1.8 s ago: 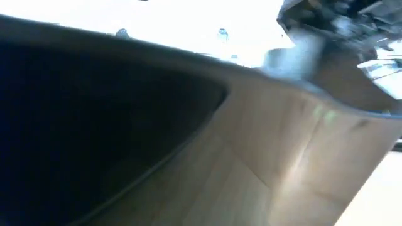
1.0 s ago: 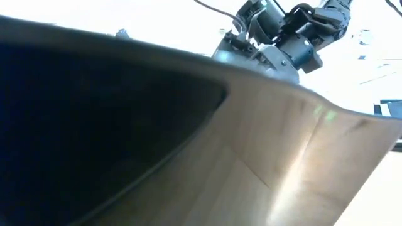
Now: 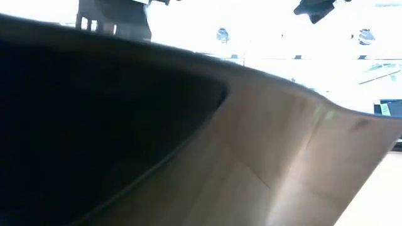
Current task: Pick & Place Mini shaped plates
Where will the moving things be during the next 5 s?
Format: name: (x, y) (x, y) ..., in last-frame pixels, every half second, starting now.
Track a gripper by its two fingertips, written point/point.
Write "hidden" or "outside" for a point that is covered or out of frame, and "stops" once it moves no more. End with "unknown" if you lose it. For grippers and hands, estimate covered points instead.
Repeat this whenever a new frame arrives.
black square bowl: (207, 138) (207, 138) (207, 138) (205, 110) (203, 54) (198, 19) (182, 56) (174, 65) (171, 67) (171, 70) (171, 77)
robot's left gripper: (154, 14)/outside (156, 88)/(180, 19) (159, 125)/(184, 74) (160, 104)/(161, 102) outside (182, 14)/(183, 14) (169, 51)/(169, 51) (163, 55)/(164, 54) (161, 56)/(161, 56) (160, 59)/(161, 59) (160, 59)/(166, 57)
robot's right gripper: (303, 1)/(295, 11) (316, 3)/(308, 13) (316, 3)/(307, 13) (316, 3)/(307, 13) (316, 3)/(308, 13) (314, 4)/(305, 12) (293, 22)/(290, 23) (290, 26)/(288, 27) stops

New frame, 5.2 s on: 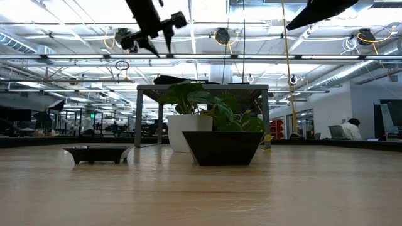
black square bowl: (223, 148) (223, 148) (214, 148) (205, 148) (196, 148) (204, 76) (191, 32) (173, 65) (171, 74) (171, 79) (171, 79)
robot's left gripper: (163, 52)/(173, 49) (205, 8)/outside (218, 51)/(215, 32) (222, 110)/(223, 107) (202, 138)/(201, 141) (249, 20)/(249, 20) (190, 23)/(190, 23) (182, 66)/(183, 66) (183, 69)/(184, 69) (184, 58)/(189, 58) (183, 13)/outside
robot's right gripper: (289, 28)/(288, 28) (289, 28)/(288, 28) (289, 28)/(288, 29) (290, 28)/(288, 29) (292, 38)/(290, 38) (295, 54)/(293, 52) (283, 36)/(283, 35) (282, 33)/(283, 32) (281, 38)/(283, 37) stops

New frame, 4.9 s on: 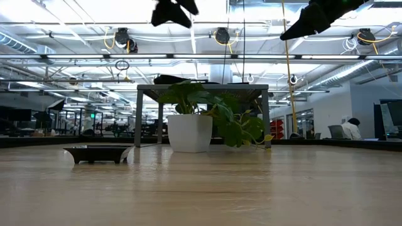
black footed mini plate: (98, 154) (98, 154) (98, 154) (98, 154) (98, 154) (198, 110) (238, 125) (261, 139) (261, 143) (261, 148) (261, 150)
robot's left gripper: (195, 20)/(199, 7) (157, 15)/outside (137, 110)/(127, 111) (115, 124)/(107, 131) (104, 145)/(100, 150) (199, 93)/(199, 93) (271, 113)/(271, 113) (267, 115)/(271, 117) (273, 48)/(281, 42) outside outside
robot's right gripper: (281, 38)/(283, 37) (281, 38)/(283, 37) (278, 35)/(280, 37) (280, 31)/(281, 33) (282, 29)/(282, 31) (282, 29)/(282, 32) (286, 20)/(286, 25) (294, 10)/(292, 16) (308, 37)/(303, 43) (290, 88)/(285, 92) (263, 123)/(260, 124)

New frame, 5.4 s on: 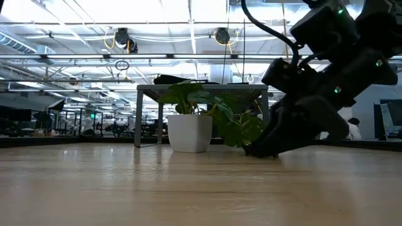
black footed mini plate: (261, 150) (261, 149) (264, 73) (254, 60) (241, 69) (239, 79) (238, 83) stops
robot's right gripper: (259, 153)/(256, 149) (257, 150)/(257, 150) (261, 66)/(261, 66) (248, 55)/(248, 55) (236, 69)/(236, 69) (235, 75)/(235, 75) (234, 61)/(235, 59) (232, 36)/(234, 38) (229, 24)/(231, 27) (228, 13)/(230, 17) (229, 14)/(230, 17)

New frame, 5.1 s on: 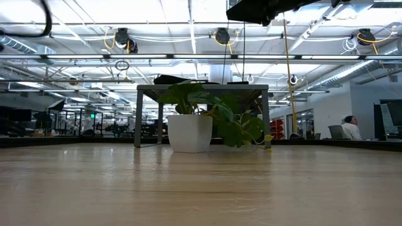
black footed mini plate: hidden hidden hidden hidden (132, 75) (257, 82) (254, 127) (252, 142) (250, 151) stops
robot's left gripper: outside outside outside outside (124, 30)/(124, 27) (259, 70)/(259, 69) (254, 117)/(254, 118) (252, 121)/(254, 121) (255, 23)/(261, 7) outside outside
robot's right gripper: (229, 14)/(230, 17) (229, 14)/(230, 17) (229, 15)/(230, 18) (229, 17)/(230, 19) (229, 16)/(230, 19) (240, 8)/(241, 10) (263, 11)/(262, 15) (263, 16)/(262, 19) (278, 37)/(275, 40) (292, 97)/(283, 97) (304, 138)/(290, 133)

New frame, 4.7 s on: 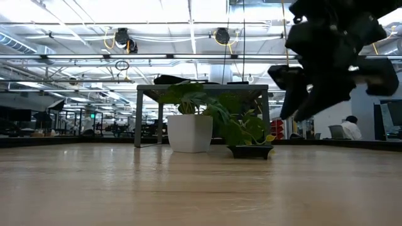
black footed mini plate: (250, 151) (250, 151) (249, 151) (249, 151) (251, 140) (251, 93) (253, 53) (251, 53) (245, 64) (242, 71) (240, 75)
robot's left gripper: outside outside outside outside outside (102, 34)/(96, 22) (102, 39)/(96, 29) stops
robot's right gripper: (295, 115)/(284, 113) (282, 137)/(271, 131) (278, 142)/(266, 135) (271, 153)/(259, 146) (266, 150)/(265, 150) (258, 90)/(258, 90) (255, 40)/(255, 40) (251, 50)/(251, 50) (244, 70)/(244, 70) (239, 72)/(239, 72) (239, 73)/(239, 73)

